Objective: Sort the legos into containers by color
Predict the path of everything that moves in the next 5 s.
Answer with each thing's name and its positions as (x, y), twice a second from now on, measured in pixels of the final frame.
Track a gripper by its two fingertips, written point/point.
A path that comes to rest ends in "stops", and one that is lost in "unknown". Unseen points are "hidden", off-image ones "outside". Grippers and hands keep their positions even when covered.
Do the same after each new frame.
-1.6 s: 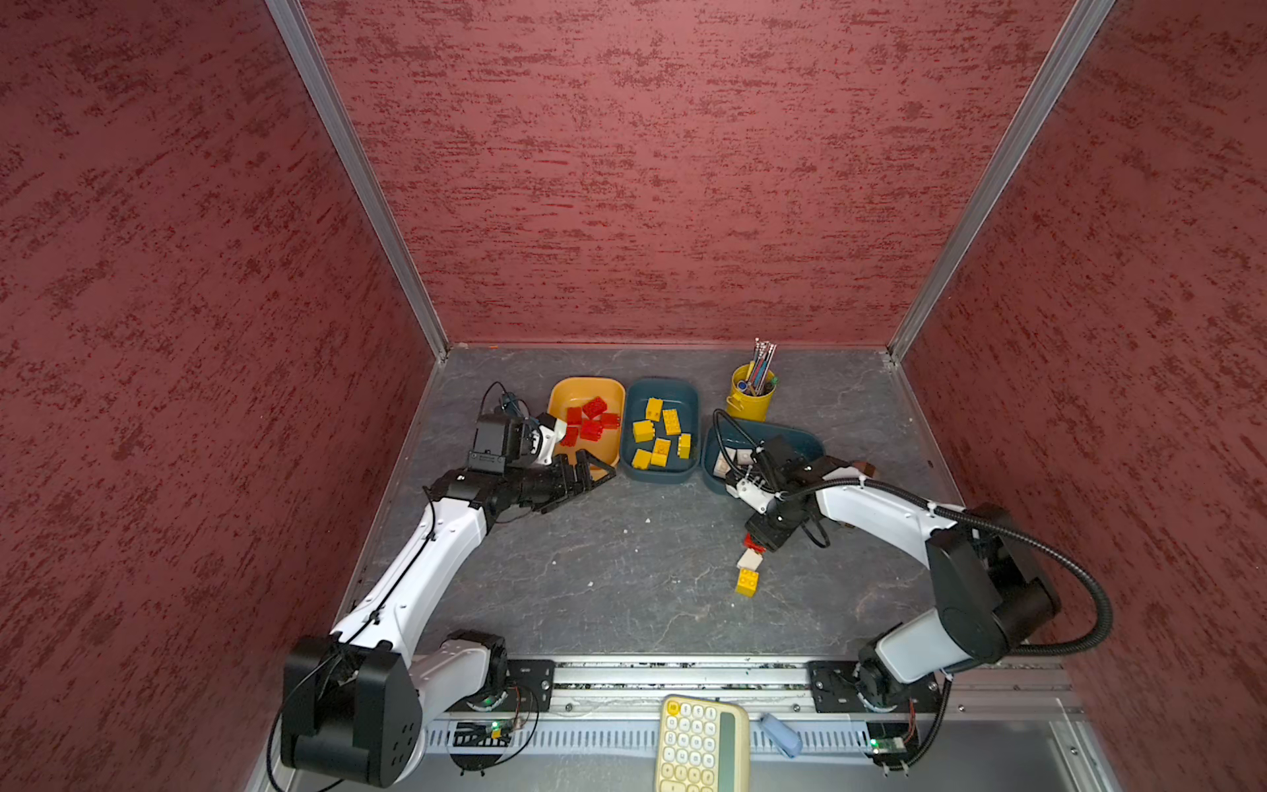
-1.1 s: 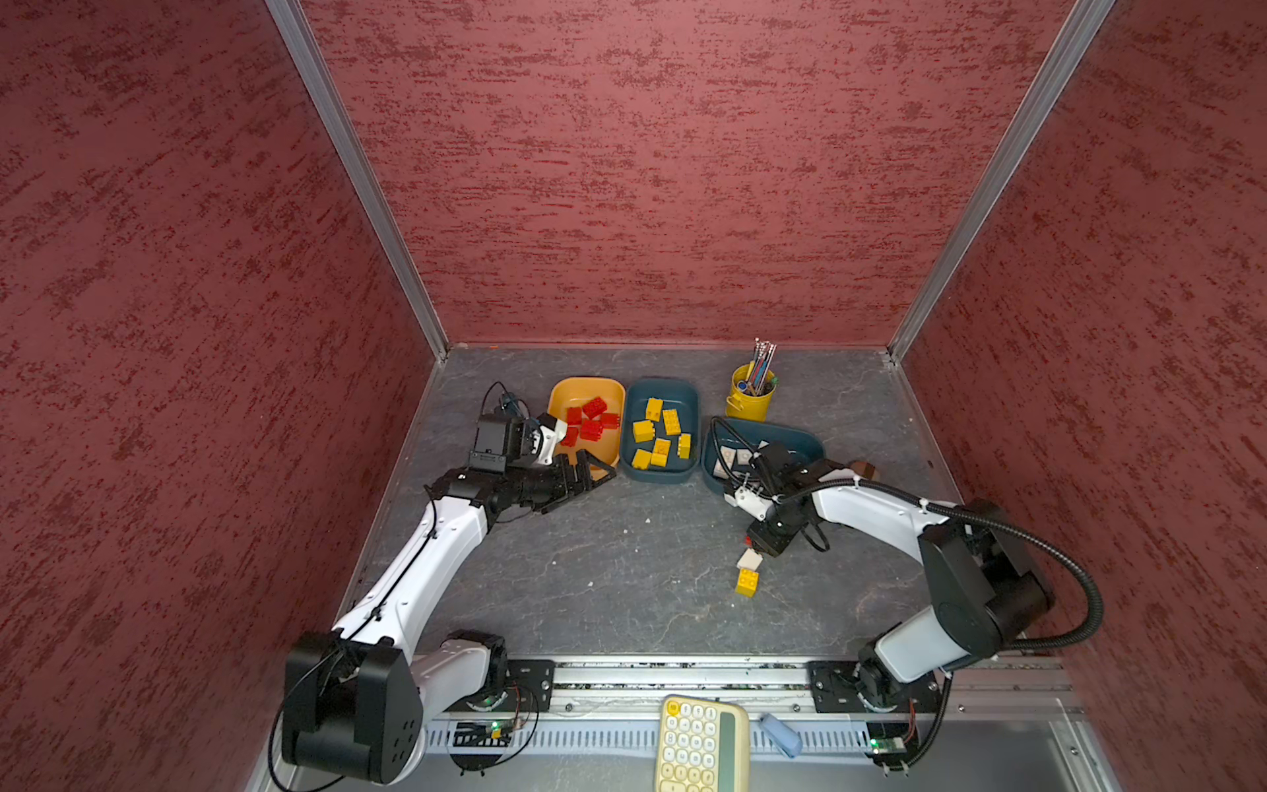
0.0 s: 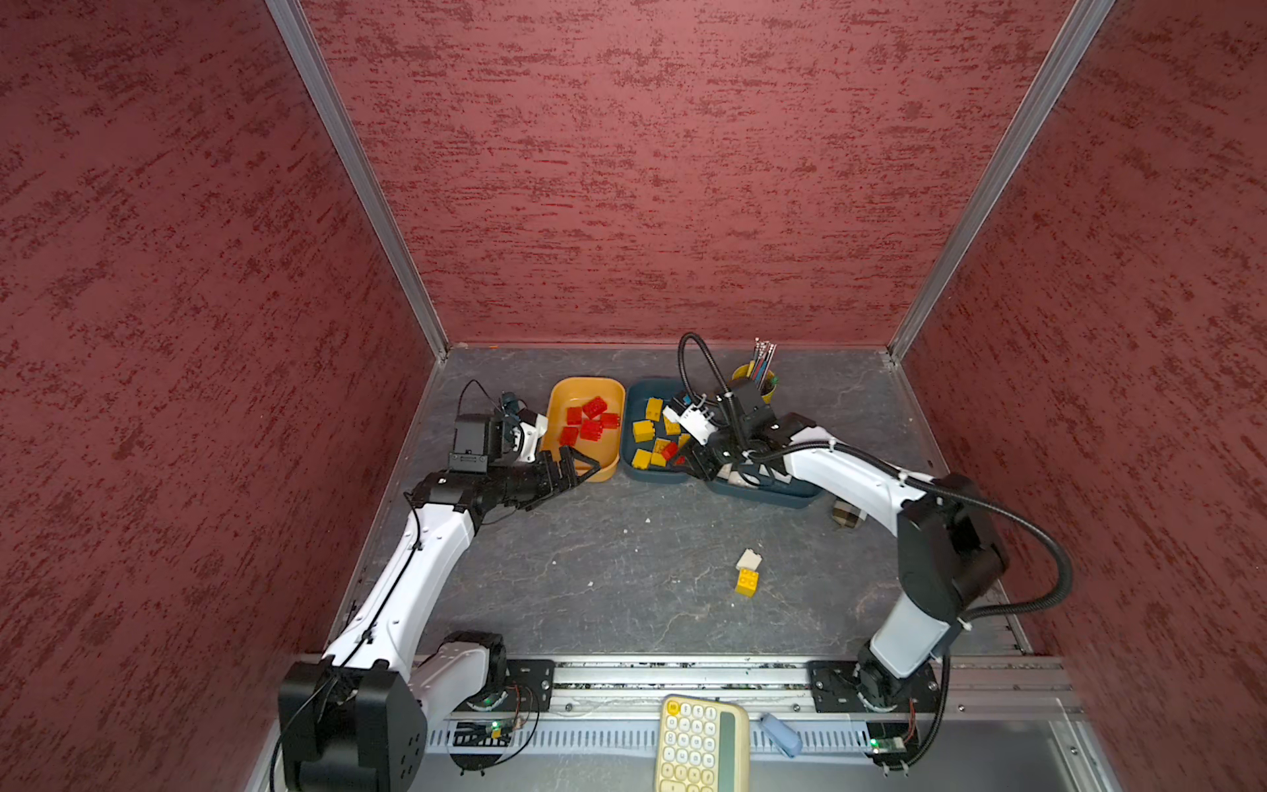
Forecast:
red lego brick: (669, 451) (620, 450) (589, 450) stops
robot's right gripper: (669, 464)/(677, 455) (591, 445)/(599, 437) (613, 456)/(631, 435) (708, 526)/(729, 500) (742, 539)/(762, 517) (742, 562)/(758, 536) (742, 563)/(753, 541) (743, 559)/(754, 538) (743, 573)/(753, 545) (748, 581)/(758, 550) (744, 567)/(755, 537)

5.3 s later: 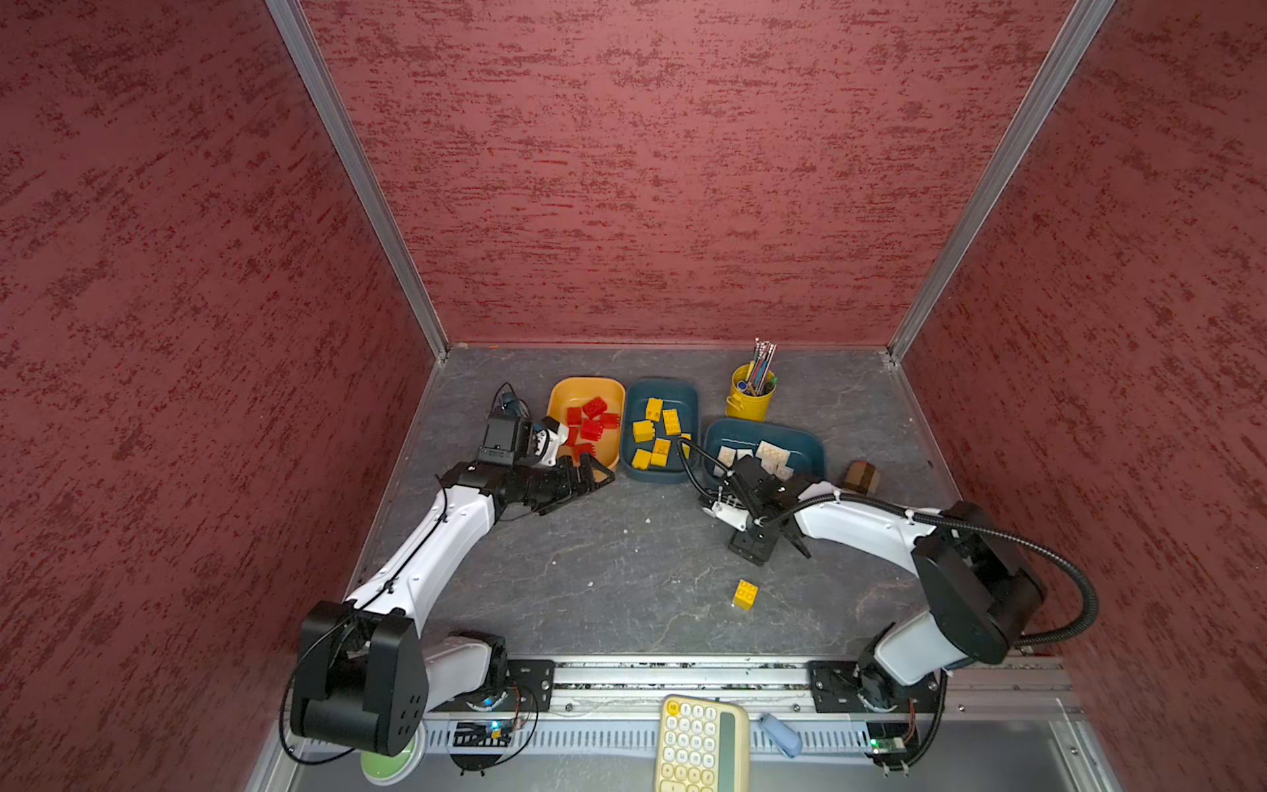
white lego brick: hidden hidden hidden (748, 541) hidden hidden hidden (765, 460) stops
robot's left gripper: (579, 494)/(613, 478) (579, 494)/(613, 478) (579, 494)/(614, 478) (580, 494)/(614, 478) (580, 494)/(614, 478) (579, 495)/(614, 479) (580, 492)/(614, 476) (601, 476)/(634, 462) stops
robot's right gripper: (743, 552)/(756, 521) (747, 542)/(761, 509) (760, 552)/(774, 519) (765, 553)/(776, 518) (746, 539)/(756, 505) (738, 536)/(745, 517) (745, 533)/(750, 521) (798, 466)/(808, 457) (765, 483)/(786, 459) (747, 588)/(754, 551) (745, 607)/(749, 576)

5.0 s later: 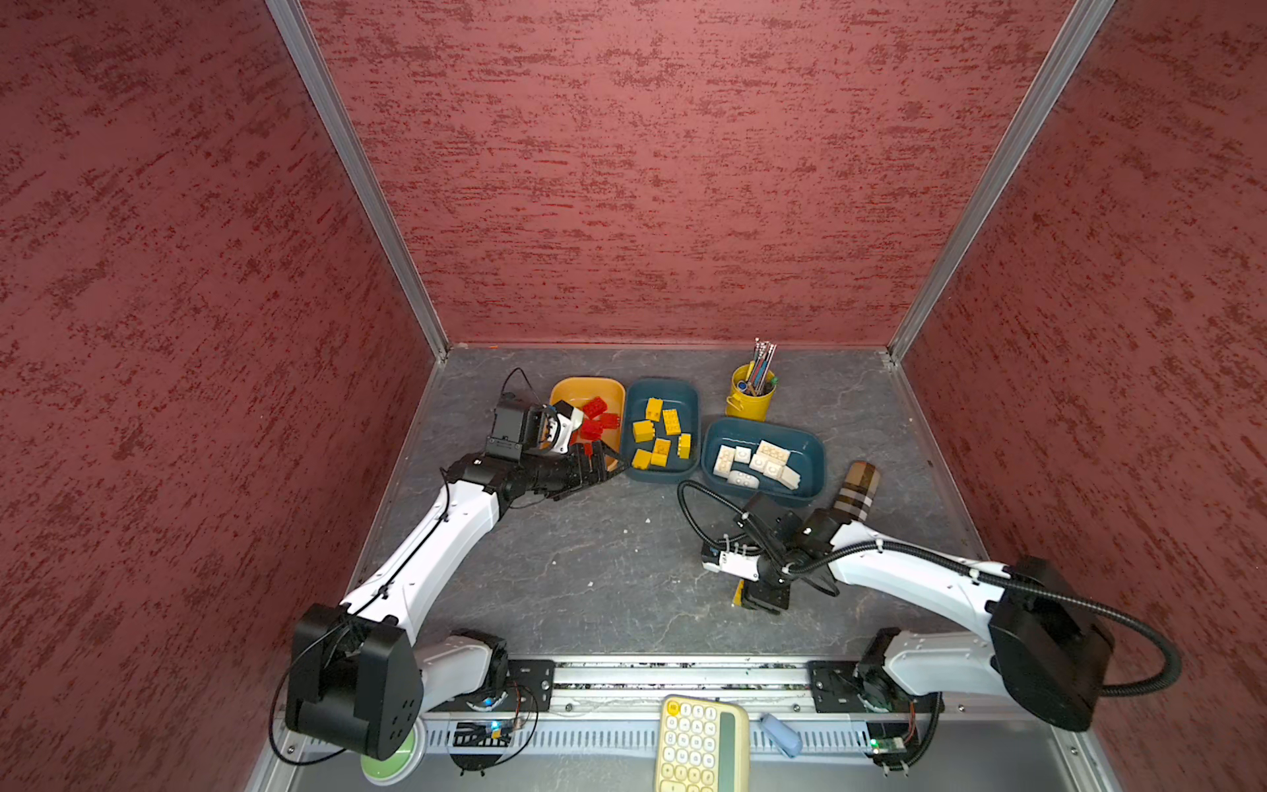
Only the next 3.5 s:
yellow lego brick: (744, 594) (734, 552) (685, 424) (670, 448) (661, 463) stops
robot's left gripper: (594, 478)/(628, 464) (594, 480)/(627, 466) (586, 475)/(619, 461) (578, 472)/(611, 458) (546, 465)/(584, 448) (476, 479)/(522, 460) (480, 461)/(526, 452) (487, 449)/(533, 443)
robot's right gripper: (745, 607)/(749, 576) (736, 560)/(740, 545) (686, 433)/(693, 422) (661, 448)/(673, 426) (761, 437)/(796, 419) (847, 446)/(896, 460) stops

